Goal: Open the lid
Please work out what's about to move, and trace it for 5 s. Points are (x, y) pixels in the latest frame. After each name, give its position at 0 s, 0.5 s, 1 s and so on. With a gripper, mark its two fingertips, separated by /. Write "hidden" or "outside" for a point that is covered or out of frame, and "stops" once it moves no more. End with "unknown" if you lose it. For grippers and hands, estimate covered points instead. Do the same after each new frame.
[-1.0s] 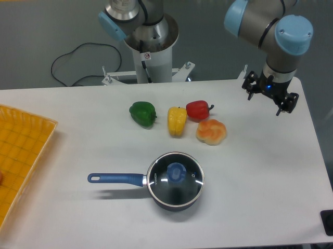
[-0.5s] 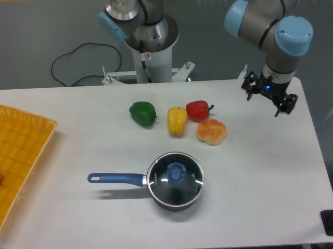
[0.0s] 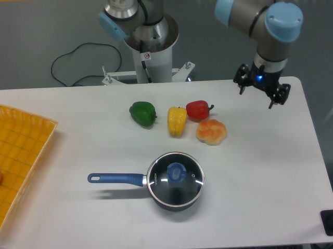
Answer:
gripper: (270, 106)/(243, 92) (248, 106)/(221, 94) (230, 114)/(204, 102) (214, 132)/(186, 123) (201, 142)/(172, 136) (192, 152)/(163, 147) (190, 159)/(161, 154) (190, 163)/(161, 157) (191, 171)/(162, 166) (193, 173)/(163, 168) (192, 174)/(163, 169)

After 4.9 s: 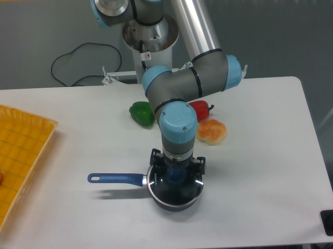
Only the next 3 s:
glass pot lid with blue knob: (175, 179) (175, 179) (175, 179) (175, 179) (175, 177) (175, 174) (176, 170)
gripper: (193, 174)/(163, 169) (192, 175)/(163, 170) (191, 176)/(163, 170) (188, 177)/(163, 172) (184, 176)/(165, 172) (182, 174)/(166, 171) (185, 165)/(169, 163)

